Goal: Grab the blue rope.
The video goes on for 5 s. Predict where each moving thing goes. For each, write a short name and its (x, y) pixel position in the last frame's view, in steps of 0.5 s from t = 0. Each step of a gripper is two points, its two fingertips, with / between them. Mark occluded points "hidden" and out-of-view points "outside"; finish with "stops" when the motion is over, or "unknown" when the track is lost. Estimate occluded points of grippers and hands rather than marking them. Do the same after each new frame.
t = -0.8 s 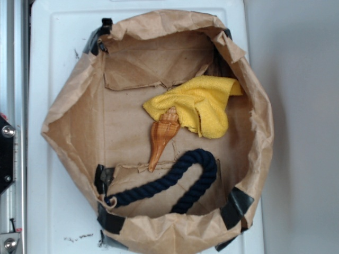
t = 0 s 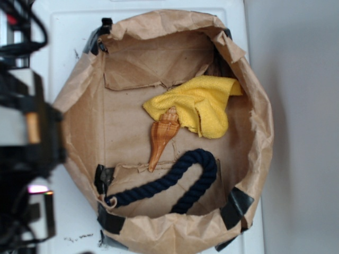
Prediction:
black robot gripper: outside outside (101, 124)/(148, 124) (111, 124)/(157, 124) (110, 132)/(153, 132) (120, 149)/(161, 149) (139, 171)/(178, 171) (157, 187)/(195, 187) (168, 185)/(206, 185) (170, 174)/(208, 174) (157, 167)/(195, 167)

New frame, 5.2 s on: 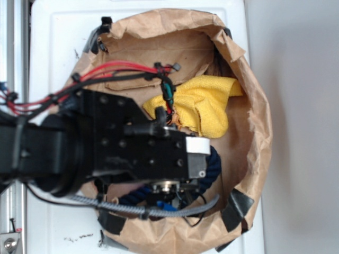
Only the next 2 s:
dark blue rope: (177, 178) (178, 177) (178, 176) (175, 174) (153, 168)
black robot gripper: (151, 166)/(189, 166) (159, 171)/(186, 169) (166, 173)/(182, 169) (156, 166)/(173, 162) (132, 154)/(153, 150)

